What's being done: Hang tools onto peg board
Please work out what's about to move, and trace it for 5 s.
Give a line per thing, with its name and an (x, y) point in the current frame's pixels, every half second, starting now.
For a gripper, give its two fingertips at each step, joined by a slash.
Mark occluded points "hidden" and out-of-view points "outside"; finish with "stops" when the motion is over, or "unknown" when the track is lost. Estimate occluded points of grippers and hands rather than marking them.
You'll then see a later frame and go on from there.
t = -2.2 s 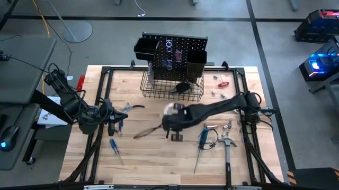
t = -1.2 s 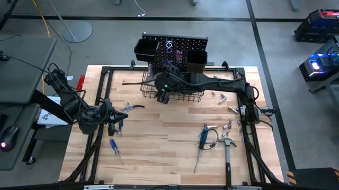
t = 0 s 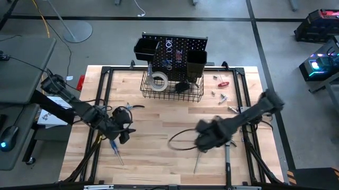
robot's left gripper: (133, 123)/(135, 130) (136, 121)/(140, 128) (136, 127)/(140, 133) (137, 128)/(141, 134) stops
robot's right gripper: (203, 138)/(209, 129) (211, 136)/(221, 133) (211, 130)/(222, 129) (218, 126)/(229, 128) (219, 128)/(229, 130) (219, 127)/(230, 130) (220, 126)/(228, 130) (219, 123)/(223, 125) (218, 125)/(222, 126) (216, 128)/(221, 130) (219, 128)/(221, 128)

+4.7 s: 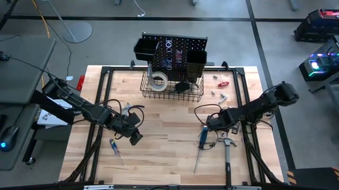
robot's left gripper: (138, 130)/(142, 136) (138, 130)/(142, 136) (138, 130)/(142, 136) (138, 130)/(142, 136) (138, 130)/(142, 136) (147, 132)/(149, 138) (150, 131)/(152, 136) (150, 130)/(153, 135) (150, 130)/(153, 136) (150, 133)/(151, 139) (149, 136)/(150, 141)
robot's right gripper: (217, 128)/(221, 129) (219, 127)/(220, 128) (210, 116)/(211, 116) (206, 64)/(207, 64) (199, 55)/(200, 54) (166, 48)/(166, 48) (147, 41)/(147, 40) (144, 39)/(147, 37) (148, 43)/(152, 38) (189, 111)/(193, 105) (217, 139)/(223, 138)

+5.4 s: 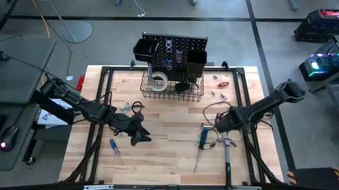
long chrome socket: hidden hidden hidden (182, 73) (151, 33) hidden hidden hidden (149, 51) stops
robot's left gripper: (150, 135)/(151, 140) (150, 134)/(151, 139) (148, 120)/(147, 125) (138, 98)/(137, 104) (142, 102)/(142, 107) (143, 102)/(142, 108) (143, 102)/(143, 108) (143, 109)/(142, 115) (143, 110)/(142, 116) (143, 103)/(144, 108) (143, 101)/(144, 106)
robot's right gripper: (227, 123)/(232, 125) (227, 121)/(231, 123) (217, 111)/(218, 111) (185, 75)/(185, 74) (146, 38)/(146, 38) (146, 42)/(150, 40) (162, 58)/(168, 52) (200, 131)/(208, 126) (221, 117)/(228, 114) (228, 110)/(234, 107) (228, 113)/(234, 110)

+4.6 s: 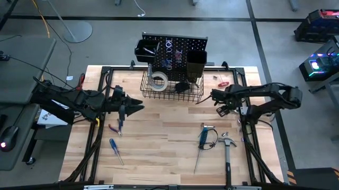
long chrome socket: (233, 110) hidden hidden hidden (155, 40) (152, 45) (149, 50) (148, 52) stops
robot's left gripper: (143, 102)/(144, 107) (143, 101)/(144, 106) (139, 100)/(139, 106) (129, 90)/(129, 96) (135, 95)/(135, 100) (136, 95)/(136, 101) stops
robot's right gripper: (228, 111)/(234, 108) (228, 112)/(231, 110) (220, 111)/(220, 111) (188, 74)/(188, 73) (148, 40)/(148, 40) (148, 44)/(152, 41) (165, 51)/(171, 44) (195, 110)/(202, 105) (218, 106)/(224, 109) (224, 97)/(227, 101) (222, 103)/(225, 104)

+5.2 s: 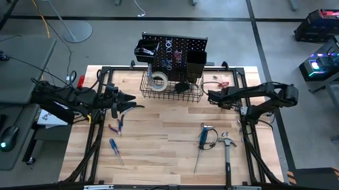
long chrome socket: hidden hidden (219, 37) (210, 33) (200, 28) (165, 32) (154, 37) (148, 48) (149, 48) stops
robot's left gripper: (136, 98)/(137, 103) (136, 93)/(138, 99) (128, 72)/(133, 77) (139, 54)/(141, 59) (147, 53)/(148, 56) stops
robot's right gripper: (223, 107)/(224, 107) (219, 81)/(219, 81) (215, 42)/(215, 42) (200, 37)/(200, 37) (196, 33)/(197, 33) (159, 34)/(160, 33) (152, 41)/(155, 39) (157, 39)/(163, 34) (204, 77)/(214, 75) (210, 121)/(219, 118) (219, 115)/(228, 115)

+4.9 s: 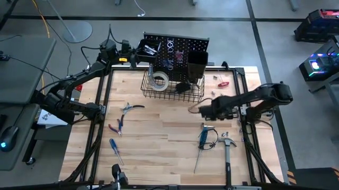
white tape roll: (160, 81) (166, 83) (167, 84) (161, 82) (154, 81) (153, 84) stops
black pegboard with bins and wire basket: (173, 67) (179, 67) (181, 67) (174, 67) (168, 69) (167, 74) stops
long chrome socket: (150, 50) (158, 54) (159, 55) (151, 52) (144, 50) stops
long chrome socket: (149, 52) (157, 56) (158, 56) (150, 53) (143, 52) stops
long chrome socket: (149, 49) (157, 52) (159, 53) (152, 50) (144, 49) stops
long teal-handled screwdriver: (201, 148) (201, 148) (201, 148) (201, 148) (201, 148) (202, 148) (209, 153) (211, 152) stops
black-framed safety glasses: (210, 139) (210, 139) (210, 139) (210, 139) (210, 139) (210, 141) (218, 157) (219, 158) stops
claw hammer: (228, 160) (228, 160) (228, 160) (228, 160) (228, 160) (228, 160) (230, 162) (232, 163) stops
robot's right gripper: (217, 118)/(226, 117) (228, 100)/(236, 103) (220, 103)/(228, 104) (205, 108)/(213, 107) (188, 117)/(196, 116) (194, 137)/(201, 133) (208, 152)/(214, 146) (221, 118)/(229, 118) (225, 89)/(231, 95) (214, 83)/(222, 86) (209, 75)/(216, 73)

